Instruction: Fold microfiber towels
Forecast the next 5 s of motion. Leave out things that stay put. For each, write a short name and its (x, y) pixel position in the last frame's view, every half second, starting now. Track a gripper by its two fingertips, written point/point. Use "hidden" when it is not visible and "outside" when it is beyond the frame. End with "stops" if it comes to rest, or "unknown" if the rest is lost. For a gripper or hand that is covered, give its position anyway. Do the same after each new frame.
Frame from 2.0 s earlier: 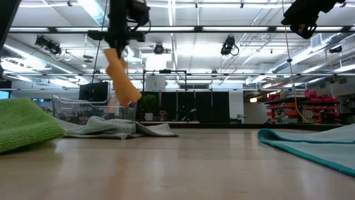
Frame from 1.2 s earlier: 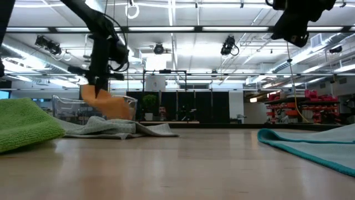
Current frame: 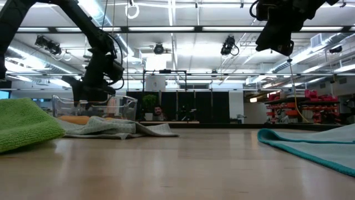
orange towel: (92, 121) (92, 121) (97, 121) (128, 122) (134, 122) (136, 122) (136, 122) (136, 122) (142, 123) (164, 124) (192, 124)
clear plastic bin: (94, 112) (94, 112) (99, 112) (129, 112) (136, 112) (139, 112) (139, 112) (139, 112) (144, 112) (167, 112) (193, 112)
robot's left gripper: (75, 105)/(85, 108) (100, 101)/(109, 102) (136, 108)/(137, 108) (171, 100)/(171, 99) (212, 88)/(212, 87) (186, 60)/(187, 59) (148, 39)/(149, 39) (138, 33)/(139, 33) (139, 33)/(139, 33) (135, 35)/(136, 34) (129, 37)/(130, 37)
robot's right gripper: (256, 45)/(256, 50) (249, 46)/(250, 51) (249, 45)/(249, 48) (247, 43)/(247, 46) (243, 40)/(243, 44) (229, 45)/(230, 47) (190, 59)/(191, 59) (169, 84)/(169, 84) (172, 102)/(172, 102) (200, 110)/(200, 110) (226, 118)/(226, 118)

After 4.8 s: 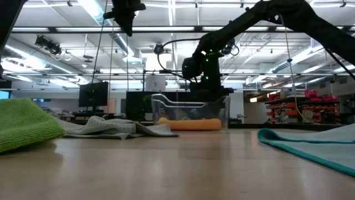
orange towel: (189, 124) (197, 124) (205, 124) (214, 124) stops
clear plastic bin: (191, 112) (199, 113) (206, 113) (214, 113) stops
robot's left gripper: (131, 36)/(131, 36) (130, 37)/(130, 37) (131, 40)/(132, 40) (122, 64)/(122, 64) (127, 71)/(129, 71) (146, 79)/(150, 78) (130, 109)/(134, 109) (118, 117)/(125, 120) (120, 118)/(134, 121) (111, 130)/(123, 134) (110, 132)/(118, 135)
robot's right gripper: (217, 116)/(217, 116) (238, 111)/(238, 111) (229, 98)/(229, 98) (210, 63)/(210, 63) (250, 18)/(250, 18) (293, 2)/(293, 2) outside stops

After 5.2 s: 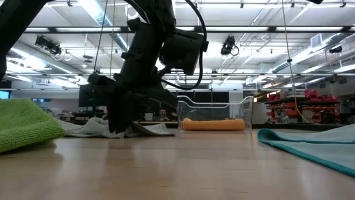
gray waffle towel: (109, 128) (114, 124) (119, 119) (124, 117) (126, 127) stops
robot's left gripper: (111, 132)/(116, 134) (119, 124)/(119, 124) (128, 95)/(128, 96) (133, 95)/(134, 96) (142, 96)/(148, 97) (130, 96)/(144, 97) (129, 96)/(143, 97) (123, 115)/(131, 117) (129, 131)/(136, 133) (133, 132)/(133, 132) (144, 95)/(145, 95)

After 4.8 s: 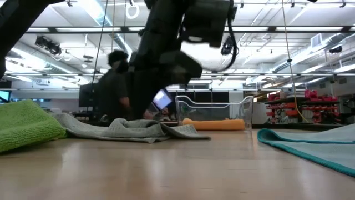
robot's left gripper: (134, 118)/(134, 118) (152, 80)/(154, 80) (173, 33)/(174, 33) (171, 18)/(173, 17) (169, 8)/(171, 7) (169, 5)/(170, 4) (170, 4)/(170, 3) (173, 2)/(174, 1) stops
robot's right gripper: outside outside/(302, 0) (297, 10)/(296, 11) (272, 34)/(272, 35) (237, 71)/(237, 72) (245, 89)/(245, 92) (225, 108)/(226, 118) (207, 122)/(212, 131) (203, 127)/(209, 137) (199, 131)/(206, 141) (208, 143)/(208, 143)

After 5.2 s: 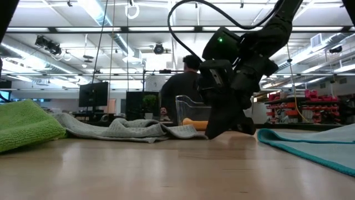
gray waffle towel: (126, 129) (126, 129) (126, 129) (126, 129) (138, 129) (155, 129) (159, 129) stops
robot's right gripper: (213, 145)/(214, 145) (227, 133)/(227, 133) (196, 116)/(196, 116) (200, 135)/(200, 135) (221, 138)/(221, 138) (247, 133)/(247, 133) (243, 111)/(243, 111) (270, 110)/(273, 114) (276, 119)/(279, 125) (263, 129)/(267, 134) (261, 130)/(265, 135)

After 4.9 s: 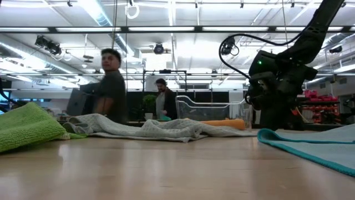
gray waffle towel: (159, 129) (159, 129) (159, 129) (159, 129) (159, 128) (169, 119) (186, 109) (194, 109) (194, 108) stops
robot's left gripper: outside outside outside (145, 26)/(147, 26) (163, 84)/(164, 83) (186, 90)/(188, 89) (201, 83)/(203, 82) (214, 76)/(216, 75) (213, 104)/(218, 102) (215, 117)/(222, 113) (206, 117)/(210, 116)
robot's right gripper: (261, 130)/(265, 135) (258, 130)/(263, 137) (255, 131)/(259, 136) (248, 128)/(248, 128) (241, 111)/(241, 111) (234, 74)/(234, 74) (231, 40)/(231, 40) (227, 37)/(227, 37) (225, 31)/(225, 31) (223, 29)/(223, 29) (224, 26)/(224, 26)

